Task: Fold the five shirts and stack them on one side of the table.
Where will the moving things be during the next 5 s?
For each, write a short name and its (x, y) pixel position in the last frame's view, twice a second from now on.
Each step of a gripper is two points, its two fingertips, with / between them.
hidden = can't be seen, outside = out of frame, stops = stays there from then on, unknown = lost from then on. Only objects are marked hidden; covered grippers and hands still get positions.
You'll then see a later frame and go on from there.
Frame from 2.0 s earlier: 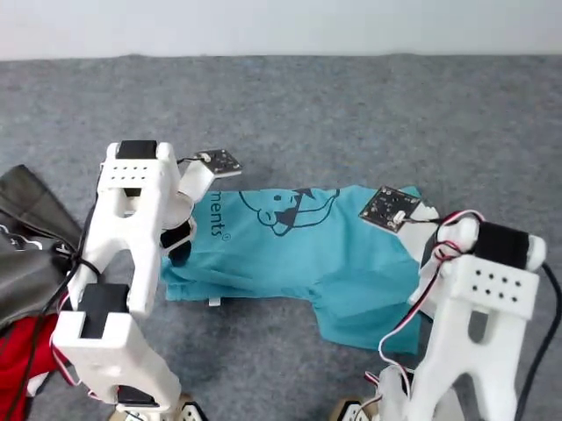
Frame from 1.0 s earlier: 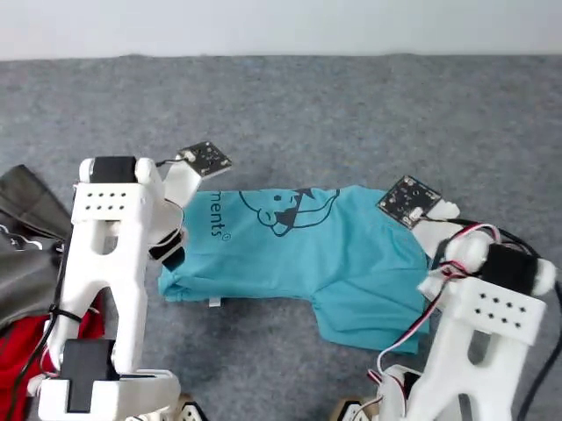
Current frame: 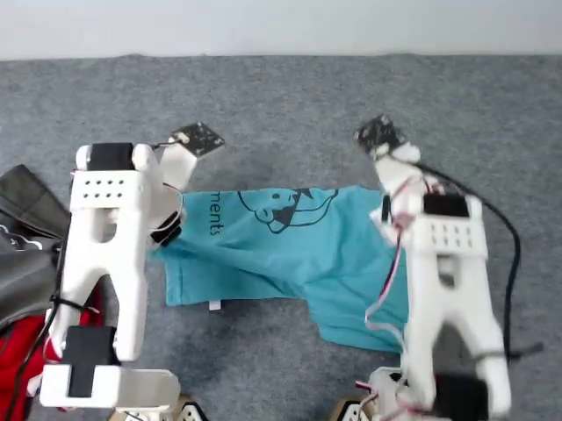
left gripper: (163, 249)/(155, 251) (168, 258)/(155, 257) (173, 262)/(152, 259) (155, 239)/(138, 238) (130, 225)/(114, 226) (114, 220)/(100, 223) (104, 221)/(90, 224) stops
right gripper: (385, 238)/(394, 237) (380, 214)/(391, 212) (374, 219)/(384, 218) (375, 242)/(384, 243) (385, 260)/(393, 262) (370, 281)/(379, 283) (376, 324)/(385, 326) (387, 326)/(396, 327) (360, 305)/(370, 305) (351, 320)/(360, 320) (369, 322)/(379, 322)

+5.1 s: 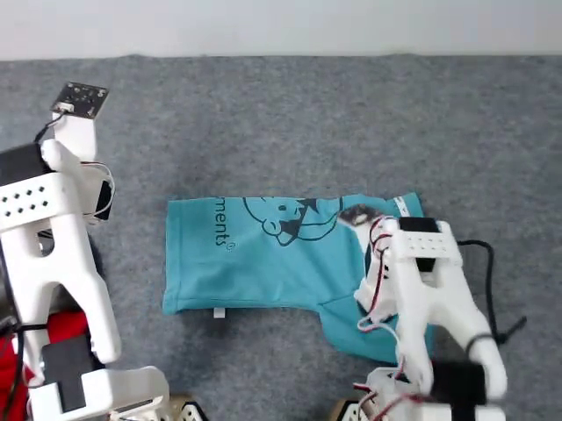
left gripper: (104, 223)/(90, 225) (140, 219)/(125, 220) (177, 223)/(162, 220) (180, 223)/(166, 220) (178, 206)/(163, 203) (224, 222)/(209, 218) (303, 293)/(295, 282) (348, 348)/(345, 330) (369, 360)/(366, 343) (379, 354)/(376, 341) (383, 318)/(380, 309)
right gripper: (373, 322)/(383, 322) (378, 257)/(389, 257) (381, 225)/(391, 224) (384, 219)/(394, 220) (398, 217)/(409, 219) (468, 244)/(479, 248) (511, 315)/(520, 322) (510, 346)/(518, 353) stops

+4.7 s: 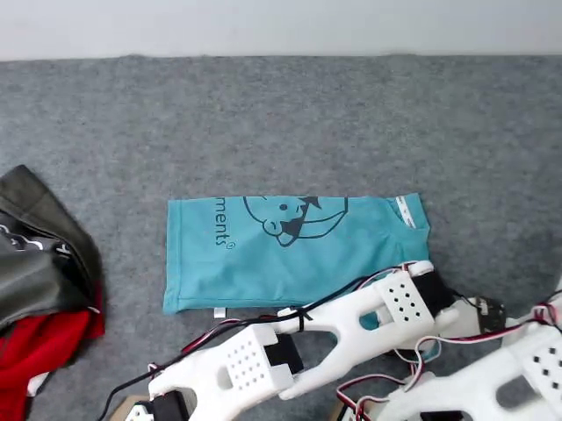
teal printed T-shirt: (306, 267) (304, 263) (301, 258) stops
left gripper: (381, 349)/(378, 340) (385, 297)/(381, 289) (363, 269)/(357, 262) (348, 253)/(339, 247) (345, 255)/(328, 243) (355, 261)/(342, 250) (363, 287)/(354, 275) (359, 304)/(353, 288) (357, 300)/(351, 285) (355, 299)/(347, 282) (349, 298)/(342, 284)

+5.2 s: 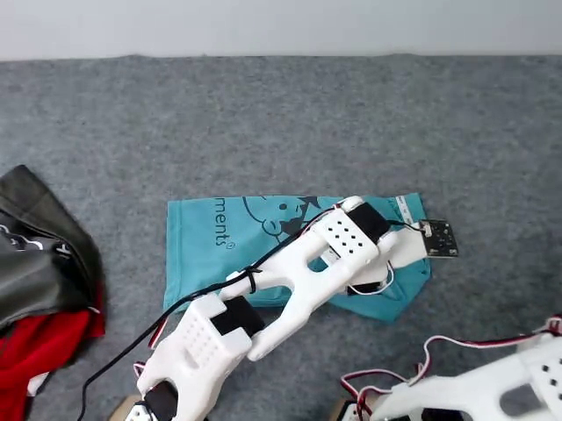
left gripper: (345, 295)/(341, 284) (350, 287)/(343, 276) (338, 302)/(334, 290) (342, 293)/(337, 285) (332, 293)/(328, 286) (308, 260)/(302, 254) (299, 267)/(293, 261) (313, 259)/(305, 252) (310, 251)/(302, 245) (302, 245)/(294, 239) (291, 233)/(282, 229)
right gripper: (519, 361)/(526, 370) (520, 363)/(527, 372) (520, 363)/(527, 372) (520, 363)/(527, 372) (520, 363)/(527, 372) (520, 363)/(527, 372) (520, 363)/(527, 372) (514, 354)/(521, 363) (475, 328)/(484, 334) (429, 299)/(438, 302) (388, 271)/(398, 271)

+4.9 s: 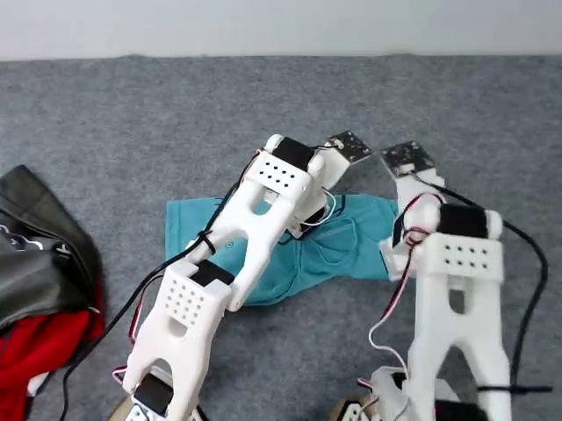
teal printed T-shirt: (292, 248) (292, 248) (292, 248) (292, 248) (293, 248) (293, 247) (293, 247) (293, 247) (293, 247) (280, 246) (262, 244)
left gripper: (296, 239)/(288, 234) (270, 209)/(260, 206) (192, 175)/(182, 175) (152, 175)/(141, 175) (137, 188)/(126, 189) (123, 201)/(110, 202) (142, 230)/(122, 229) (188, 257)/(149, 251) (200, 269)/(160, 264) (182, 257)/(155, 254) (159, 240)/(147, 239)
right gripper: (392, 275)/(402, 275) (371, 255)/(382, 255) (358, 241)/(369, 241) (374, 203)/(385, 203) (376, 210)/(386, 210) (378, 217)/(388, 217) (376, 238)/(385, 239) (441, 221)/(452, 223) (498, 217)/(508, 222) (510, 231)/(520, 237) (513, 247)/(523, 253)

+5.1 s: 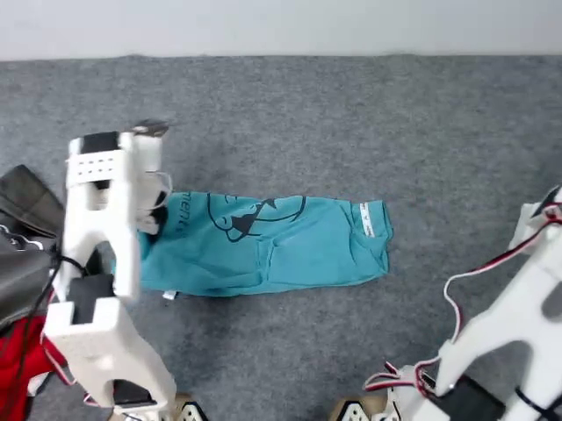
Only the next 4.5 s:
teal printed T-shirt: (259, 244) (279, 245) (299, 246) (319, 246) (320, 251) stops
left gripper: (155, 237)/(146, 236) (224, 241)/(215, 239) (293, 245)/(285, 241) (362, 249)/(354, 244) (271, 210)/(261, 206) (144, 254)/(131, 253) (117, 278)/(103, 280) (111, 280)/(98, 283) stops
right gripper: (514, 250)/(523, 256) (507, 260)/(517, 266) (500, 270)/(510, 275) (493, 280)/(503, 285) (458, 270)/(470, 274) (360, 231)/(371, 231) (309, 233)/(319, 231) (301, 241)/(311, 238) (333, 249)/(342, 246) (364, 266)/(373, 263)

